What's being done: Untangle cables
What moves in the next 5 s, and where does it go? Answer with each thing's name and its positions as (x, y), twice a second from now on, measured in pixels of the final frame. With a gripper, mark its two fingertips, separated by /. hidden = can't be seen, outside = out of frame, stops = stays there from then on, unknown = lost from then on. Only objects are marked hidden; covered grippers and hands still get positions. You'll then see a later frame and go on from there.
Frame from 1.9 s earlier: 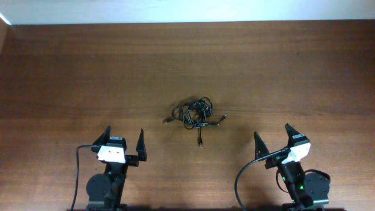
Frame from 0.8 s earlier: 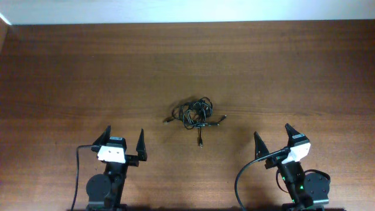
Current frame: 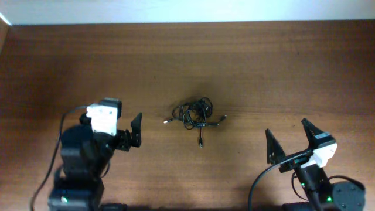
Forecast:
thick black USB cable: (194, 113) (194, 113) (192, 111) (201, 107) (211, 104) (168, 109) (151, 111) (154, 114) (169, 108) (190, 97) (190, 93)
thin black cable: (198, 117) (198, 117) (197, 115) (206, 111) (216, 106) (170, 109) (152, 111) (156, 113) (171, 108) (191, 97) (193, 94)
thin black cable: (196, 116) (196, 116) (195, 114) (204, 110) (214, 106) (169, 111) (151, 113) (155, 115) (170, 109) (190, 98) (189, 96)
robot's left gripper: (107, 108)/(140, 114) (127, 85)/(156, 89) (181, 112)/(188, 115) (199, 100)/(199, 100) (223, 100)/(223, 100) (163, 92)/(165, 92) (135, 98)/(144, 96) (142, 100)/(149, 99) (160, 111)/(161, 111) (185, 82)/(185, 82) (187, 78)/(187, 78)
robot's right gripper: (269, 129)/(302, 118) (264, 100)/(296, 94) (249, 102)/(274, 99) (244, 94)/(264, 95) (227, 92)/(237, 92) (274, 95)/(274, 95) (268, 97)/(277, 100) (268, 98)/(277, 101) (263, 93)/(271, 96) (199, 81)/(209, 85) (200, 96)/(200, 96)

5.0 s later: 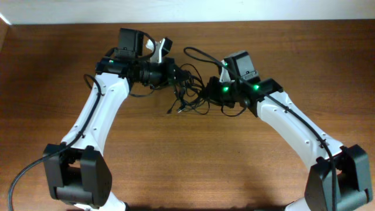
thick black USB cable: (190, 93) (192, 97) (194, 103) (188, 114) (182, 111) (182, 111) (182, 111) (183, 109) (202, 78) (212, 80) (170, 68)
thin black cable: (193, 94) (205, 94) (216, 94) (215, 97) (213, 97) (213, 97) (213, 97) (213, 96) (207, 82) (216, 83) (171, 76)
thin black cable: (189, 96) (192, 100) (194, 105) (189, 112) (185, 110) (185, 110) (185, 110) (186, 108) (202, 84) (211, 86) (166, 78)
robot's left gripper: (188, 77)/(188, 77) (150, 56)/(150, 56) (181, 80)/(181, 80) (183, 98)/(208, 104) (107, 80)/(135, 71) (103, 81)/(131, 71) (103, 81)/(131, 71) (105, 83)/(133, 73) (181, 63)/(198, 65) (202, 69)/(202, 69) (150, 51)/(150, 51)
robot's right gripper: (202, 95)/(202, 95) (260, 102)/(260, 102) (278, 73)/(296, 82) (246, 73)/(265, 80) (183, 94)/(202, 94) (160, 98)/(173, 98) (162, 98)/(175, 98) (170, 98)/(170, 98) (200, 63)/(200, 63) (206, 68)/(206, 68) (280, 89)/(284, 90)

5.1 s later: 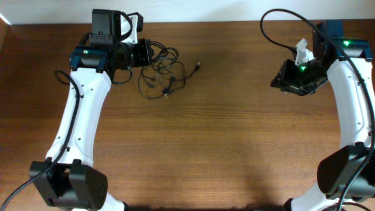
thick black USB cable: (165, 67) (177, 73) (190, 79) (191, 84) (178, 100) (183, 122) (181, 116) (180, 102) (179, 88) (187, 88) (202, 99)
thin black cable: (165, 75) (180, 84) (194, 94) (198, 96) (179, 105) (182, 120) (181, 116) (180, 104) (179, 93) (190, 93) (208, 101)
thin black cable: (161, 77) (175, 86) (190, 96) (191, 99) (173, 109) (176, 127) (176, 121) (176, 108) (177, 95) (186, 95) (202, 103)
robot's left gripper: (152, 52)/(152, 52) (161, 54)/(161, 54) (161, 62)/(161, 62) (165, 64)/(165, 64) (183, 78)/(206, 86) (168, 104)/(188, 104) (184, 80)/(184, 80) (187, 49)/(187, 49) (170, 25)/(170, 25) (128, 43)/(128, 43) (142, 87)/(142, 87)
robot's right gripper: (271, 84)/(279, 88) (181, 58)/(189, 74) (182, 60)/(182, 60) (230, 79)/(230, 79) (268, 88)/(298, 93) (267, 88)/(299, 93) (258, 83)/(287, 88) (198, 84)/(218, 85) (178, 85)/(184, 82) (224, 90)/(224, 90) (268, 99)/(268, 99)

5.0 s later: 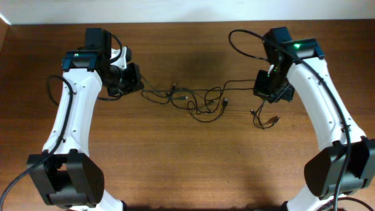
thick black USB cable: (202, 99) (200, 103) (197, 108) (195, 108) (189, 109) (160, 106) (106, 87) (52, 68) (20, 131) (28, 149) (27, 149)
thin black cable: (208, 101) (200, 98) (192, 95) (190, 94) (199, 101) (210, 110) (210, 107) (210, 104) stops
thin black cable: (202, 103) (203, 112) (204, 121) (204, 124) (209, 127) (216, 130) (213, 130) (210, 130) stops
robot's left gripper: (142, 87)/(142, 87) (139, 70)/(139, 70) (170, 38)/(170, 38) (161, 42)/(161, 42) (127, 45)/(127, 45) (103, 2)/(103, 2) outside outside outside (12, 152)/(6, 136) outside/(7, 47)
robot's right gripper: (268, 99)/(268, 99) (283, 88)/(303, 98) (212, 67)/(226, 70) (165, 88)/(178, 86) (224, 88)/(224, 88) (248, 108)/(248, 108) (248, 109)/(248, 109) (249, 109)/(249, 109) (249, 109)/(249, 109) (248, 109)/(249, 109) (239, 94)/(268, 97)

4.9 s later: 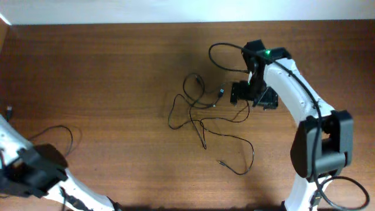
thin black cable: (211, 102) (213, 101) (213, 101) (214, 101) (200, 77) (209, 71) (204, 60) (183, 51) (167, 55) (161, 50) (156, 48)
thin black cable: (210, 130) (210, 130) (210, 130) (214, 133) (204, 118) (199, 101) (190, 87) (171, 80) (163, 83) (160, 81) (156, 79)
robot's left gripper: outside (105, 64)/(137, 57) (163, 98)/(184, 96) (185, 117)/(195, 117) (183, 79)/(183, 79) (195, 67)/(195, 67) (178, 24)/(178, 24) outside (139, 20)/(139, 20) (141, 23)/(141, 23) (156, 5)/(156, 5)
robot's right gripper: (236, 103)/(264, 107) (272, 70)/(303, 82) (269, 73)/(300, 85) (269, 74)/(300, 86) (269, 75)/(300, 86) (233, 69)/(260, 76) (221, 58)/(241, 67) (212, 95)/(212, 95) (184, 80)/(191, 80) (162, 76)/(177, 92) (163, 82)/(178, 92)

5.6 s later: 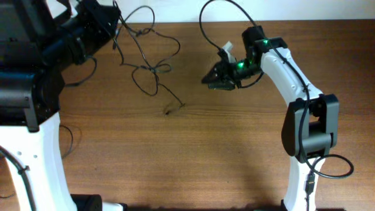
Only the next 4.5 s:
thin black cable: (149, 46) (165, 52) (190, 66) (267, 113) (254, 115) (241, 127) stops
thin black cable: (150, 77) (157, 82) (143, 79) (136, 114) (133, 126) stops
robot's left gripper: (120, 13)/(120, 13) (155, 26)/(155, 26) (104, 29)/(104, 29) (83, 37)/(84, 36) (113, 53)/(115, 53) (111, 103)/(131, 96) (108, 140)/(133, 130) (93, 132)/(121, 126) (84, 134)/(112, 123) (93, 132)/(122, 125)
robot's right gripper: (202, 81)/(207, 85) (185, 62)/(189, 62) (256, 62)/(256, 62) (359, 92)/(359, 92) (269, 83)/(269, 83) (255, 88)/(285, 92) (255, 91)/(284, 95) stops

